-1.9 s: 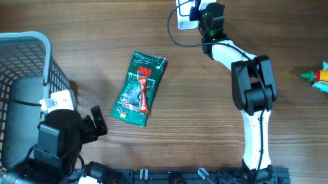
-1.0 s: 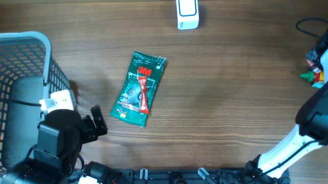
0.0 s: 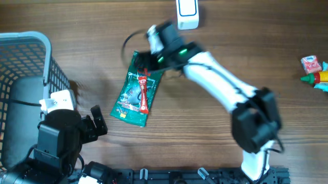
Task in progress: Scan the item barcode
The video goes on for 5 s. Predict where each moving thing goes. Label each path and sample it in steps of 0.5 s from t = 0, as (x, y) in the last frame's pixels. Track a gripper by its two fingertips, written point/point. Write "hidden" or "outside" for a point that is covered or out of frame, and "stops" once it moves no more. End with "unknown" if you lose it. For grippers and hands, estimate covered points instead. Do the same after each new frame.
red stick sachet: (143, 95) (143, 95) (148, 91) (169, 79) (176, 77) (178, 79) (185, 81) (179, 73) (167, 62) (167, 54) (171, 43)
green 3M gloves packet: (139, 88) (139, 88) (141, 88) (151, 85) stops
robot's right gripper: (134, 66)/(153, 62) (141, 95)/(154, 87) (141, 99)/(147, 94) (175, 76)/(175, 76) (170, 74)/(181, 67) (174, 84)/(178, 82) (183, 87)/(191, 83) (169, 87)/(169, 87) (171, 73)/(171, 73) (167, 58)/(166, 58) (174, 46)/(174, 45)

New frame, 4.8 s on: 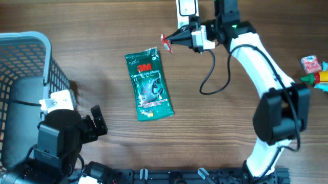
red stick sachet: (167, 43) (179, 41) (191, 39) (195, 30) (188, 9) (231, 25) (274, 40) (309, 52) stops
robot's left gripper: (64, 115)/(99, 108) (64, 115)/(98, 108) (64, 115)/(98, 108) (64, 115)/(98, 108) (64, 115)/(99, 108) (64, 115)/(98, 108) (64, 115)/(99, 108) (64, 115)/(99, 108) (64, 115)/(99, 108) (64, 117)/(98, 110) (101, 78)/(127, 66)
robot's right gripper: (166, 41)/(166, 41) (182, 55)/(182, 55) (184, 47)/(185, 47) (186, 48)/(186, 48) (185, 15)/(185, 15) (190, 28)/(190, 28) (321, 46)/(322, 46) (303, 50)/(308, 63) (166, 42)/(187, 45) (153, 70)/(175, 70) (171, 64)/(192, 69)

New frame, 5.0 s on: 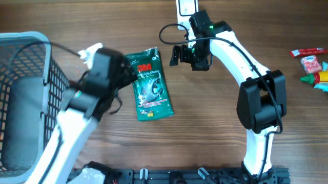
green 3M gloves packet: (149, 84) (149, 84) (147, 81) (143, 74) (137, 64) (132, 56) (132, 56) (135, 56) (182, 41) (194, 47) (188, 43)
robot's left gripper: (101, 78)/(127, 66) (120, 78)/(137, 63) (132, 76)/(144, 66) (132, 70)/(132, 70) (121, 53)/(121, 53) (118, 46)/(118, 46) (118, 47)/(118, 46) (120, 49)/(120, 48) (118, 69)/(135, 53) (103, 93)/(129, 84) (89, 118)/(119, 112)
robot's right gripper: (171, 64)/(192, 69) (170, 65)/(191, 69) (170, 64)/(191, 69) (170, 66)/(191, 70) (160, 63)/(179, 61) (141, 76)/(160, 61) (133, 70)/(142, 59) (145, 63)/(145, 63) (189, 52)/(190, 52) (206, 60)/(206, 60) (207, 64)/(207, 65)

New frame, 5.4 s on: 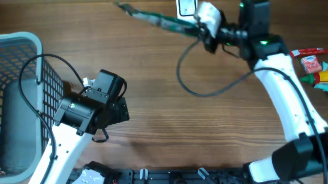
robot's left gripper: (89, 118)/(119, 111) (89, 118)/(119, 111) (89, 118)/(119, 111) (89, 118)/(119, 111) (89, 118)/(119, 111) (89, 118)/(119, 111) (89, 118)/(119, 111) (89, 118)/(119, 111) (89, 118)/(119, 111) (89, 118)/(119, 111) (89, 102)/(119, 93)
robot's right gripper: (186, 29)/(186, 29) (187, 2)/(187, 2) outside outside outside (255, 10)/(272, 26) (259, 41)/(287, 48) (251, 90)/(281, 85) (236, 94)/(262, 93) stops

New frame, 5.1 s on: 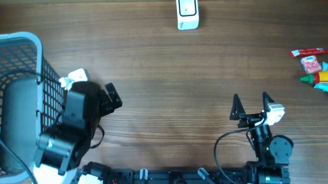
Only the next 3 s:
robot's left gripper: (84, 98)/(112, 87) (96, 101)/(121, 100) (89, 96)/(116, 98) (94, 96)/(121, 99) stops

